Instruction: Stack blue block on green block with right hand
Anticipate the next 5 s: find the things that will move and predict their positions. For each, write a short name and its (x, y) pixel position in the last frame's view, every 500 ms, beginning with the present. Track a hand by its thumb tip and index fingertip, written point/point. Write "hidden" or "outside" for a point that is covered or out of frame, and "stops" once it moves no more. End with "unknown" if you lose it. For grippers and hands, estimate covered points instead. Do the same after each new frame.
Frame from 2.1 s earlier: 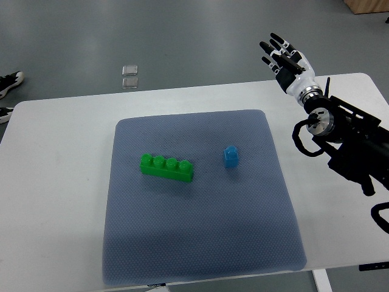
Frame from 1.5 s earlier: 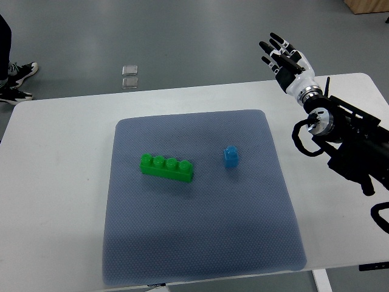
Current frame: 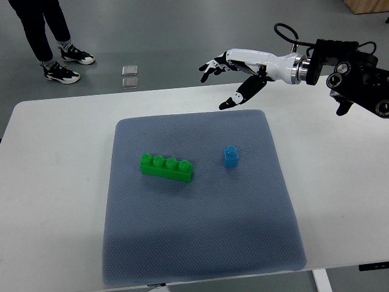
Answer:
blue block: (230, 157) (230, 157) (230, 157) (230, 157) (230, 157) (230, 157) (230, 157) (230, 156) (226, 154) (224, 154) (223, 151)
white robot hand: (221, 108)/(202, 81) (238, 141)/(213, 125) (245, 154)/(220, 141) (246, 157)/(221, 146) (245, 159)/(220, 148) (244, 161)/(219, 150) (240, 163)/(216, 153) (237, 163)/(213, 153) (234, 160)/(215, 154) (231, 157)/(215, 154) (227, 155)/(214, 152)

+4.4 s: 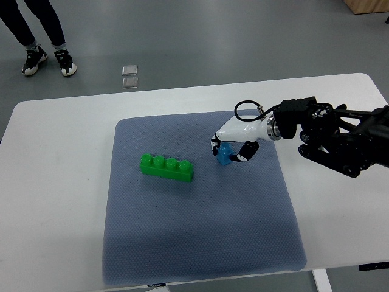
blue block: (224, 154) (224, 153) (212, 144) (181, 144) (169, 154) (170, 155) (171, 156) (173, 157) stops
white robot hand: (231, 158)/(215, 155) (229, 157)/(215, 154) (217, 148)/(203, 145) (186, 147)/(171, 145) (174, 157)/(158, 156) (175, 158)/(159, 157) (177, 159)/(161, 158) (178, 160)/(162, 159) (179, 160)/(163, 159) stops

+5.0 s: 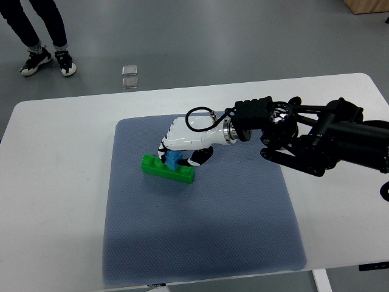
white robot hand: (179, 162)/(163, 162) (179, 162)/(163, 162) (179, 164)/(164, 164) (182, 163)/(167, 163) (183, 163)/(168, 163) (184, 162)/(168, 162) (186, 160)/(165, 156) (190, 153)/(164, 145) (190, 136)/(167, 123) (191, 89)/(180, 60) (220, 63)/(229, 43)

